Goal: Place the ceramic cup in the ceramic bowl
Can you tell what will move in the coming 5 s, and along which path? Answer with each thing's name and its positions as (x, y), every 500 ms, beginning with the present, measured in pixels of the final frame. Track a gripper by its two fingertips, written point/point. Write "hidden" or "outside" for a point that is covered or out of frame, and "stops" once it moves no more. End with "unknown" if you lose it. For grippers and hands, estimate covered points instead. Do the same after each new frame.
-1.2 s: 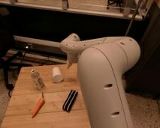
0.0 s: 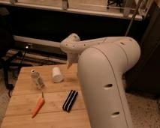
robot's right gripper: (82, 64)/(67, 69) (82, 64)/(67, 69) (82, 64)/(67, 69) (82, 65)/(67, 69) (82, 65)/(67, 69) (82, 64)/(67, 69) (80, 63)/(65, 67) (73, 61)/(58, 65) (68, 65)/(53, 69) (65, 70)/(50, 74) (63, 73)/(50, 76)

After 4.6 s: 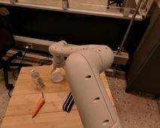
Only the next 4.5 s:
white ceramic cup: (57, 75) (57, 75) (58, 74) (67, 72) (75, 70) (84, 72) (89, 75) (93, 79) (93, 80) (92, 80)
robot's right gripper: (65, 71)/(50, 74) (62, 74)/(51, 76) (60, 75)/(57, 75) (65, 71)/(64, 71) (71, 70)/(70, 70) (80, 72)/(79, 72) (85, 75)/(84, 75) (92, 79)/(84, 80) (96, 78)/(82, 81) (96, 78)/(81, 81)

